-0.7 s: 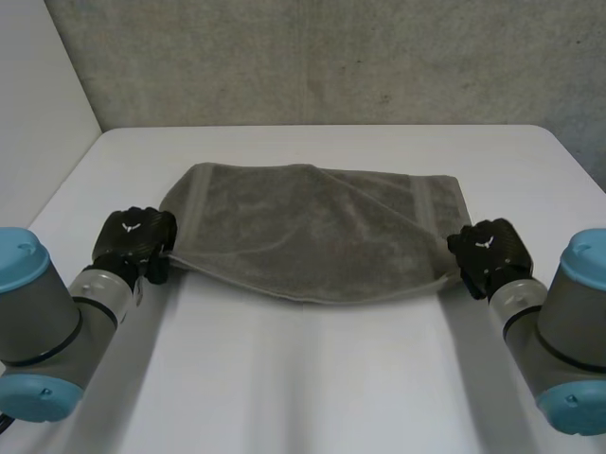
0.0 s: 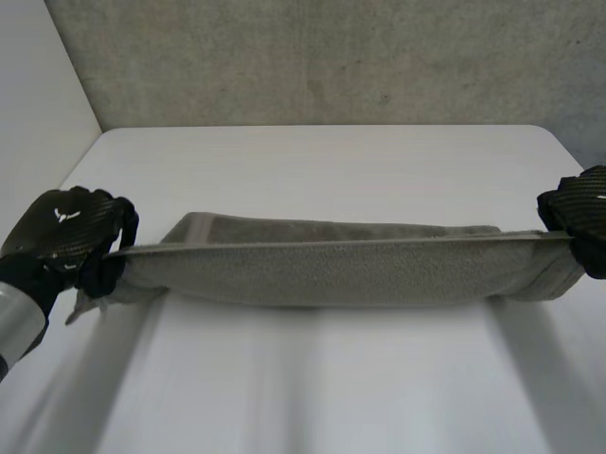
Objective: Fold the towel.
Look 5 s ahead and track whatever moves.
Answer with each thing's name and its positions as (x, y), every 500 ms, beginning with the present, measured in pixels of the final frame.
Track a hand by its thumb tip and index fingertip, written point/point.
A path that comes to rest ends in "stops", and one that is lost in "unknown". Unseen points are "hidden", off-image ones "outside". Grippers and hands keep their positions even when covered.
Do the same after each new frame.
gray towel: (329, 263) (333, 264) (336, 266) (344, 266) (365, 268) (329, 269) (327, 269) (313, 271) (301, 274) stops
left black-gloved robot hand: (116, 265)/(126, 246) (158, 255)/(171, 206) (200, 246)/(216, 166) (207, 271)/(214, 182) (208, 267)/(215, 175) (227, 270)/(240, 176) (248, 271)/(269, 175) (237, 234)/(244, 135) (243, 240)/(239, 149) (259, 253)/(262, 159) (226, 173)/(220, 59)
right black-gloved robot hand: (575, 246)/(552, 228) (539, 257)/(512, 211) (504, 269)/(472, 194) (502, 276)/(475, 222) (499, 170)/(483, 135) (366, 273)/(335, 230) (415, 265)/(388, 225) (374, 254)/(343, 195) (338, 280)/(306, 198) (393, 239)/(383, 148) (456, 146)/(461, 36)

